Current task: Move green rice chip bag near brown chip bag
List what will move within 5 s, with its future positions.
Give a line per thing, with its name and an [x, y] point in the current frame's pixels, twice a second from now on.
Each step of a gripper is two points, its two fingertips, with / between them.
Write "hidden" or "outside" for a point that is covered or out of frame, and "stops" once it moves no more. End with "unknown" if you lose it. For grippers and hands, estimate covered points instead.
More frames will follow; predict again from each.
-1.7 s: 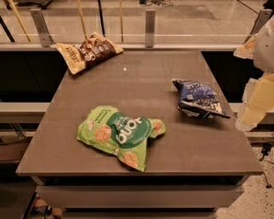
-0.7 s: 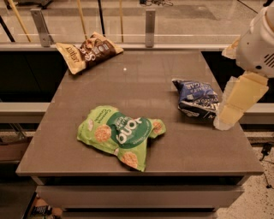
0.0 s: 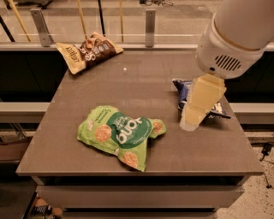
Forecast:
robot gripper with yellow fingers: [188, 128]/[199, 57] [164, 133]/[178, 66] [150, 137]/[165, 74] [140, 142]/[157, 82] [131, 146]/[149, 88] [122, 150]/[141, 95] [115, 154]/[133, 100] [112, 154]/[127, 108] [115, 150]/[125, 119] [118, 146]/[123, 129] [119, 144]/[123, 132]

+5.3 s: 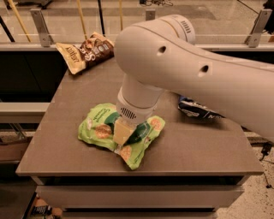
green rice chip bag: [120, 133] [122, 125] [124, 106] [122, 84] [122, 70] [123, 58] [123, 47] [126, 48] [128, 49] [130, 51] [129, 55]
robot gripper with yellow fingers: [119, 144]/[123, 133] [122, 135]/[126, 125] [126, 116]/[130, 107] [126, 94]/[130, 85] [124, 78]/[129, 70] [122, 65]/[128, 58] [120, 52]/[127, 46] [122, 53]/[129, 47] [125, 53]/[131, 48] [127, 55]/[133, 50] [126, 59]/[132, 54]

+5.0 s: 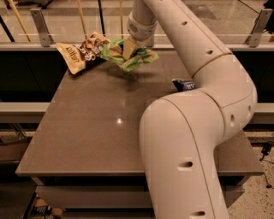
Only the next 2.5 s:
green rice chip bag: [129, 55] [127, 59] [125, 62] [126, 62] stops
robot gripper with yellow fingers: [126, 59]/[132, 54] [124, 64]/[130, 58] [122, 66]/[128, 60] [120, 68]/[133, 59] [118, 71]/[137, 57] [116, 73]/[140, 56]

